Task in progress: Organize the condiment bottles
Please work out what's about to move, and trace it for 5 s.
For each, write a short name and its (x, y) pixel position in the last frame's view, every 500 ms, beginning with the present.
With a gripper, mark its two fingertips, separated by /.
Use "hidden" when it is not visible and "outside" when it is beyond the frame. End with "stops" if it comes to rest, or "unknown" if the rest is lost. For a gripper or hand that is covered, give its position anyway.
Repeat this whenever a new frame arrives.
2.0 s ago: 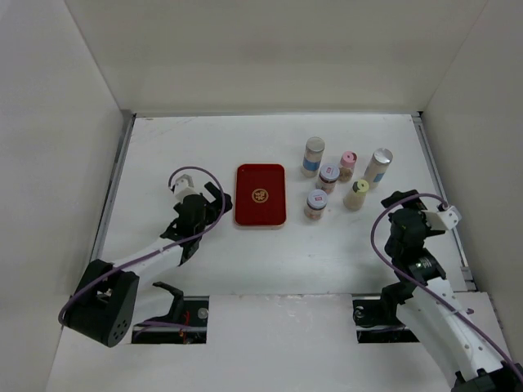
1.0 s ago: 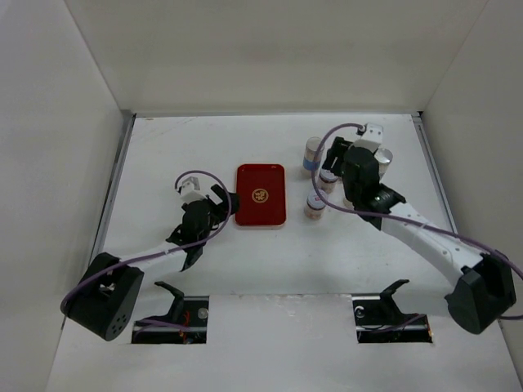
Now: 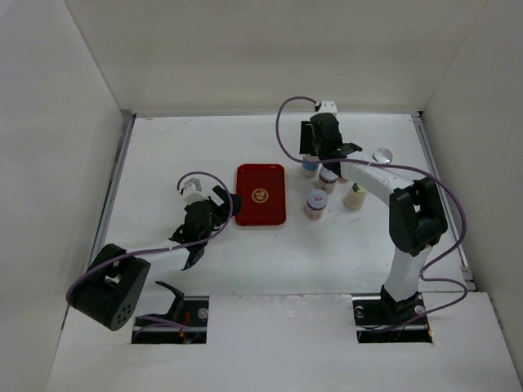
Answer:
tall blue-label shaker with grey lid: (312, 157) (276, 154) (255, 163) stops
yellow-capped bottle: (356, 195) (356, 195) hidden hidden (356, 195) (356, 190) (330, 172) (285, 160) (275, 169) (271, 172) (271, 172)
robot's right gripper: (304, 143)/(322, 143) (269, 140)/(287, 137) (245, 152)/(262, 147) (244, 155)/(268, 149) (344, 166)/(369, 173) (354, 183)/(368, 188) (336, 153)/(353, 156) (270, 158)/(284, 157) (263, 162)/(281, 161) (294, 152)/(316, 153) (334, 152)/(357, 158)

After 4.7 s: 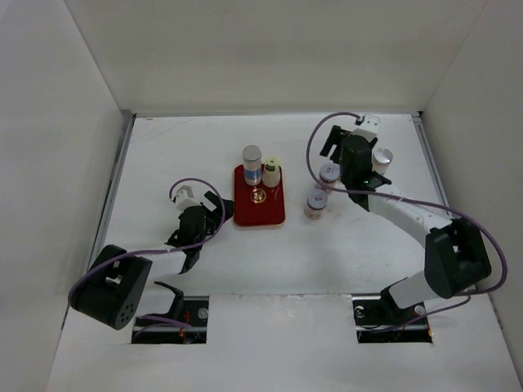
short white-lidded jar: (315, 204) (315, 204) (315, 204) (315, 204) (315, 204) (315, 204) (315, 204) hidden (315, 204) hidden (270, 187)
robot's right gripper: (326, 140)/(350, 146) (335, 152)/(357, 157) (343, 149)/(357, 152) (302, 136)/(318, 136) (239, 179)/(253, 175) (236, 180)/(250, 176) (235, 184)/(254, 178) (286, 174)/(312, 173) (306, 199)/(326, 199) (291, 181)/(311, 180) (263, 184)/(282, 180)

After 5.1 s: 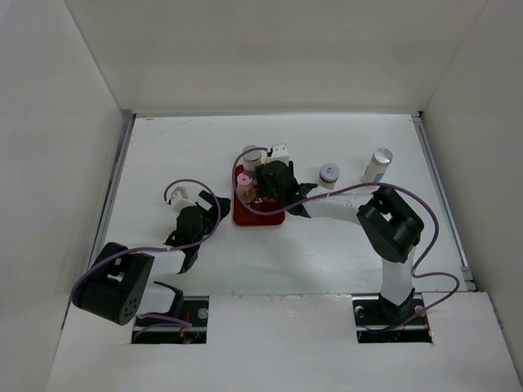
short white-lidded jar: (328, 178) (328, 178) (328, 178) (323, 186) (281, 206) (274, 205) stops
tall white shaker with silver lid: (378, 168) (378, 168) (378, 168) (378, 168) (378, 168) (378, 168) (378, 168) (378, 168) (377, 168) (338, 157) (275, 172)
robot's left gripper: (212, 214)/(228, 200) (212, 214)/(228, 199) (212, 214)/(229, 199) (212, 214)/(229, 199) (212, 214)/(229, 199) (212, 214)/(229, 199) (213, 204)/(229, 191) (221, 194)/(236, 188) (221, 196)/(237, 189) (211, 203)/(227, 192) (204, 208)/(219, 194)
robot's right gripper: (261, 184)/(279, 181) (266, 179)/(290, 175) (319, 167)/(345, 171) (319, 177)/(338, 178) (273, 201)/(292, 197) (261, 203)/(281, 198) (286, 170)/(313, 169) (372, 150)/(399, 163) (370, 150)/(392, 160) (354, 143)/(374, 148) (258, 157)/(278, 152)

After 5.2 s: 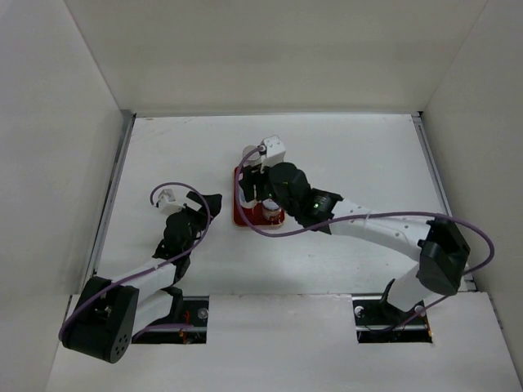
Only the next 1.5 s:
tall white shaker with silver lid: (249, 189) (247, 199) stops
robot's right gripper: (240, 180)/(259, 172) (238, 193)/(255, 185) (232, 190)/(257, 179) (331, 164)/(357, 171)

